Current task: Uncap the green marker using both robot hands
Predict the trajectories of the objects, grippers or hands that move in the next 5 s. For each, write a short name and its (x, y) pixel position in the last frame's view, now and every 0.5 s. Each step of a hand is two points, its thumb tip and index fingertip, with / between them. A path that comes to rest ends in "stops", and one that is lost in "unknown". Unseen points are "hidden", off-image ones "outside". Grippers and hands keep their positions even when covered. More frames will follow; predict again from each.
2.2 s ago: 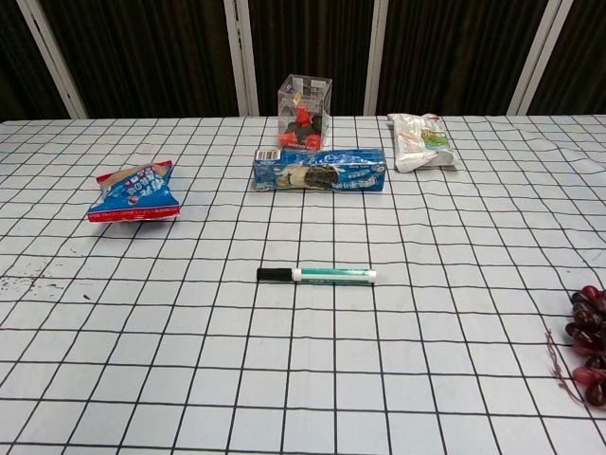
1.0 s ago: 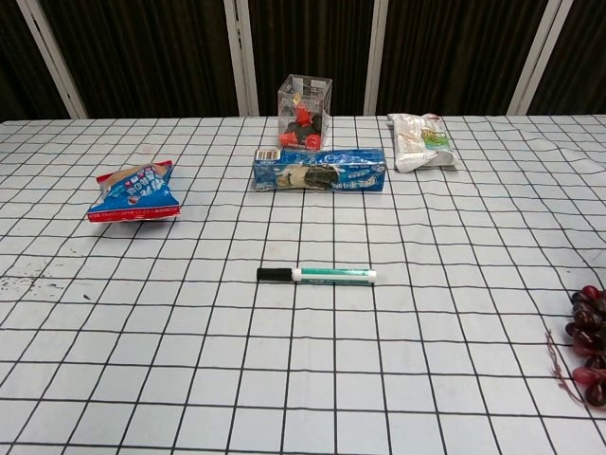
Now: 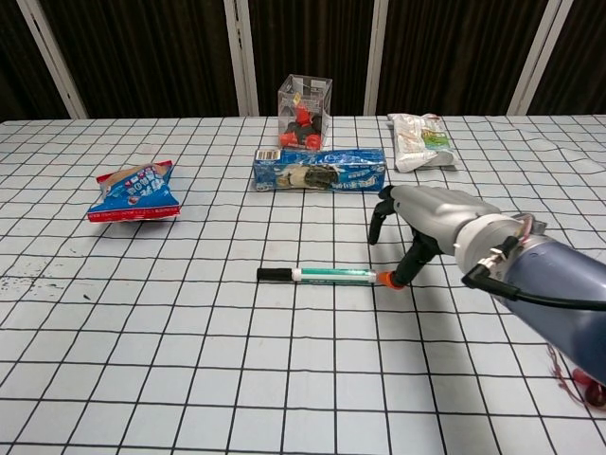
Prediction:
green and white marker: (329, 276) (329, 276) (329, 276) (329, 277) (328, 276) (323, 269) (317, 251) (305, 217) (268, 193) (216, 180) (205, 182)
black marker cap: (275, 275) (275, 275) (275, 275) (275, 276) (273, 273) (268, 262) (257, 242) (238, 210) (197, 189) (144, 177) (133, 180)
left robot hand: outside outside outside outside outside outside outside outside outside (48, 212)/(86, 133) (91, 202)/(118, 149)
right robot hand: (378, 278)/(372, 243) (365, 282)/(361, 255) (350, 285)/(350, 264) (347, 285)/(349, 265) (344, 287)/(349, 269) (339, 282)/(345, 263) (336, 266)/(342, 246) (326, 232)/(333, 211) (289, 208)/(297, 186) (237, 194)/(246, 173) (226, 196)/(236, 173)

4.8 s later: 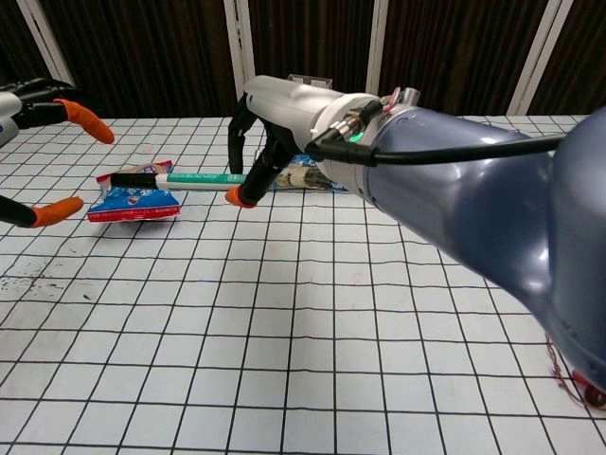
green and white marker: (205, 182) (204, 182) (212, 181) (217, 182) (216, 183) (215, 183) (212, 186) (208, 191) (216, 186) (268, 192) (302, 243)
black marker cap: (134, 180) (132, 180) (139, 182) (146, 182) (145, 184) (144, 185) (143, 186) (140, 188) (125, 189) (99, 199) (123, 226)
left robot hand: (80, 202)/(111, 140) (107, 203)/(130, 161) (126, 200)/(139, 172) (128, 196)/(136, 170) (128, 193)/(141, 161) (135, 196)/(146, 170) (140, 197)/(147, 173) (140, 199)/(145, 177) (124, 198)/(127, 178) (92, 204)/(97, 173) (83, 209)/(101, 125)
right robot hand: (227, 195)/(237, 173) (225, 196)/(235, 173) (235, 194)/(243, 172) (237, 195)/(248, 173) (236, 195)/(246, 173) (234, 196)/(244, 174) (232, 199)/(242, 177) (228, 204)/(239, 182) (239, 199)/(249, 177) (293, 197)/(302, 171) (350, 210)/(353, 152)

